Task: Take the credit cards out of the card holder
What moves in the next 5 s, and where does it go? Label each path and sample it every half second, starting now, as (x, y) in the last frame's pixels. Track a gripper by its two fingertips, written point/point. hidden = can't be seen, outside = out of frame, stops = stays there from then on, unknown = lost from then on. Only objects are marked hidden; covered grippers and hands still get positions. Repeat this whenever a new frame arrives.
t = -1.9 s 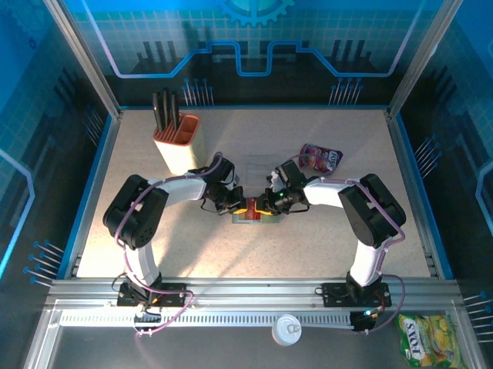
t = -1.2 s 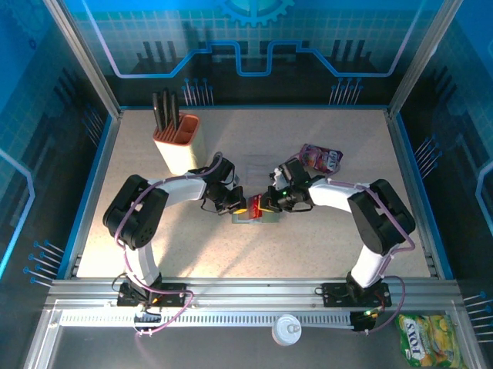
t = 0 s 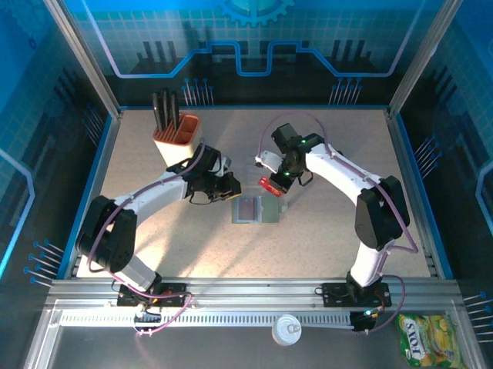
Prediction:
red credit card: (270, 186) (260, 172) (259, 167) (261, 171) (263, 174) (263, 174) (263, 173) (262, 175) (262, 176) hidden (262, 176)
robot's left gripper: (239, 193)/(241, 192) (230, 196)/(232, 196) (228, 196)/(230, 195) (227, 195)/(229, 194) (227, 194)/(229, 193) (227, 194)/(229, 193) (228, 193)/(229, 192) (227, 193)/(229, 192) (228, 193)/(230, 192) (228, 198)/(230, 197) (233, 209)/(234, 209)
robot's right gripper: (274, 186)/(275, 186) (264, 171)/(265, 171) (262, 165)/(262, 164) (265, 168)/(265, 167) (266, 175)/(266, 172) (265, 169)/(266, 164) (261, 161)/(261, 160) (261, 167)/(261, 164) (260, 164)/(261, 160) (250, 178)/(255, 174) (247, 201)/(253, 200)

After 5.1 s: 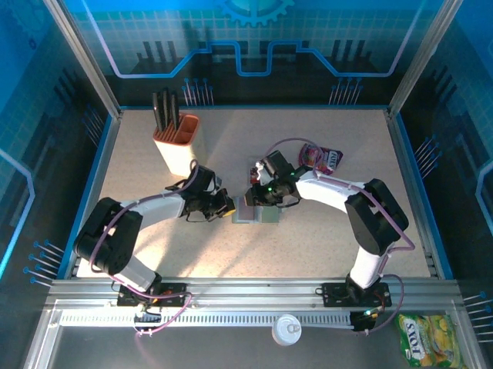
robot's left gripper: (235, 210)/(235, 210) (234, 215)/(234, 215) (233, 217)/(233, 217) (233, 217)/(233, 217) (233, 217)/(234, 217) (237, 205)/(240, 203) (243, 206)/(248, 202) (248, 205)/(251, 201) (250, 204)/(252, 202) (253, 204)/(256, 201) (266, 202)/(270, 200)
robot's right gripper: (247, 203)/(253, 203) (245, 207)/(253, 208) (243, 207)/(252, 209) (244, 209)/(252, 211) (247, 210)/(256, 211) (249, 210)/(257, 211) (251, 209)/(258, 211) (253, 209)/(259, 211) (254, 208)/(260, 211) (262, 196)/(267, 198) (271, 198)/(277, 201)

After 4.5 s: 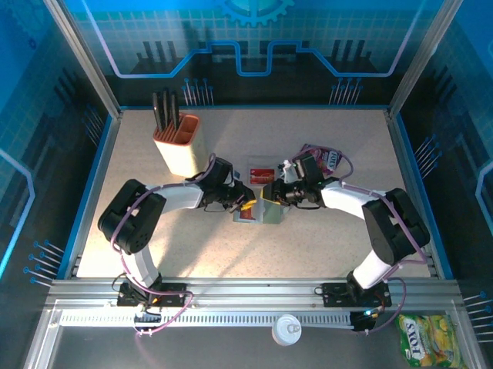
robot's left gripper: (253, 204)/(256, 201) (266, 202)/(269, 200) (269, 204)/(274, 200) (248, 199)/(251, 195) (239, 211)/(241, 209) (238, 212)/(241, 209) (239, 209)/(241, 208) (241, 205)/(242, 205) (240, 209)/(240, 208) stops
robot's right gripper: (262, 196)/(267, 198) (271, 198)/(277, 200) (275, 198)/(281, 200) (261, 200)/(268, 203) (251, 204)/(257, 206) stops

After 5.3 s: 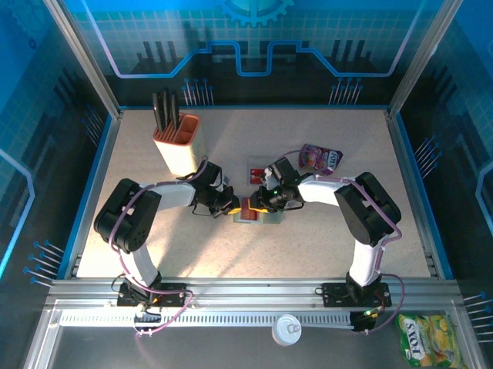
red credit card: (249, 208) (252, 208) (252, 208) (252, 208) (252, 208) (252, 208) (252, 208) (252, 208) (252, 208) (257, 207) (261, 207)
robot's right gripper: (250, 207)/(256, 209) (252, 208)/(259, 209) (252, 207)/(259, 209) (254, 203)/(260, 205) (255, 204)/(262, 206) (255, 207)/(262, 209) (253, 208)/(260, 210) (255, 208)/(259, 210) (257, 208)/(258, 209) (262, 207)/(263, 207) (266, 208)/(267, 208)

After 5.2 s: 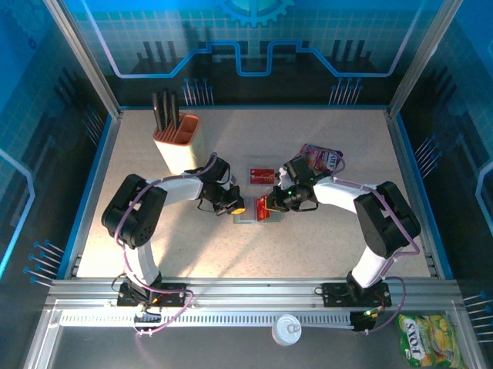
red credit card: (263, 208) (262, 207) (262, 205) (264, 198) (266, 188) (266, 177) (263, 162) (263, 169) (263, 174) stops
robot's left gripper: (243, 210)/(243, 210) (243, 210)/(243, 210) (243, 210)/(243, 210) (244, 204)/(246, 203) (240, 200)/(242, 199) (236, 201)/(238, 200) (234, 202)/(236, 201) (233, 201)/(235, 200) (233, 202)/(235, 200) (234, 203)/(234, 203) (236, 205)/(236, 205)
robot's right gripper: (267, 207)/(268, 208) (265, 206)/(267, 206) (265, 206)/(266, 206) (266, 197)/(267, 197) (271, 190)/(271, 189) (271, 177)/(271, 176) (268, 161)/(268, 161) (267, 168)/(268, 167) (269, 171)/(269, 168) (267, 166)/(268, 163) (252, 179)/(256, 177)

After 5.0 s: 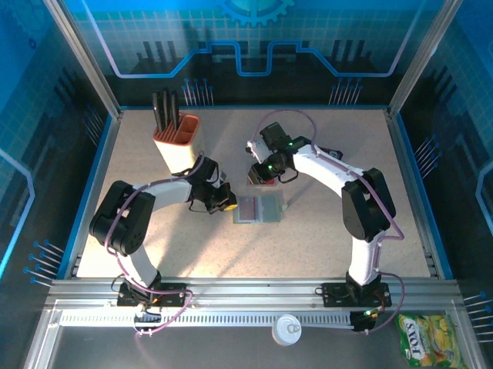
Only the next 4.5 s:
robot's left gripper: (236, 205)/(236, 205) (235, 211)/(236, 211) (233, 212)/(234, 212) (233, 213)/(233, 213) (232, 213)/(232, 213) stops
robot's right gripper: (252, 179)/(256, 177) (250, 181)/(255, 179) (251, 192)/(256, 191) (243, 201)/(250, 202) (240, 206)/(248, 207) (241, 207)/(249, 208) (245, 209)/(253, 209) (246, 209)/(254, 209) (240, 206)/(246, 207) (243, 208)/(249, 209)

